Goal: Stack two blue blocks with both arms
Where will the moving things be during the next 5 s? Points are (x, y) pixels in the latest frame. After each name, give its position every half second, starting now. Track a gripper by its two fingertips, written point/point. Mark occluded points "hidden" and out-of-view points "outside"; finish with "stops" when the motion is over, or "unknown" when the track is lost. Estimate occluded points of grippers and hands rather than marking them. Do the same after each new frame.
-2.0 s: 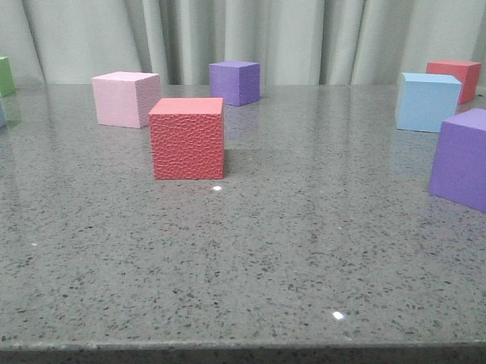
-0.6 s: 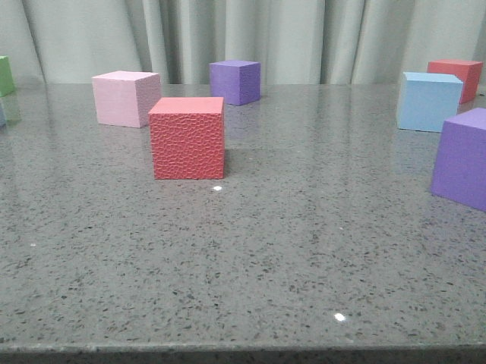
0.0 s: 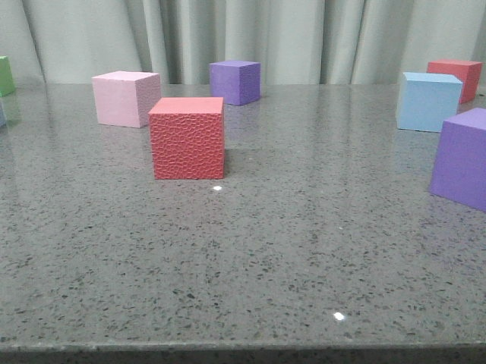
light blue block: (428, 102) (428, 102) (428, 102) (428, 102) (428, 102) (428, 102) (428, 102) (434, 101) (428, 85) (330, 39) (254, 68)
robot's right gripper: outside outside outside outside outside (418, 21)/(470, 32) (403, 71)/(453, 81) (403, 92)/(445, 100) (396, 77)/(438, 84) (304, 28)/(342, 38) (232, 54)/(272, 67)

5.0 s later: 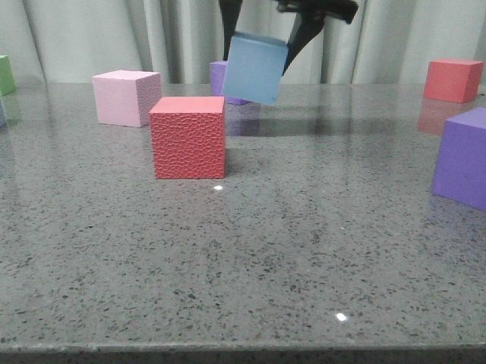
light blue block: (254, 68) (243, 90) (232, 105) stops
light blue block: (1, 112) (1, 112) (1, 112) (1, 112) (1, 112) (1, 112) (1, 112) (1, 112) hidden (3, 52) (96, 1)
robot's right gripper: (232, 54)/(272, 67) (221, 76)/(259, 90) (209, 75)/(255, 93) (214, 48)/(263, 65) outside outside outside outside outside outside outside

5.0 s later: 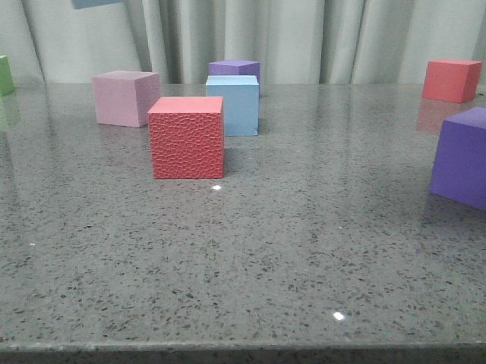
light blue block: (96, 1) (144, 18) (192, 36) (223, 47) (228, 52) (232, 55) stops
robot's left gripper: outside outside (202, 14)/outside (198, 28)/(233, 13) (196, 25)/(240, 4) outside outside outside outside outside outside

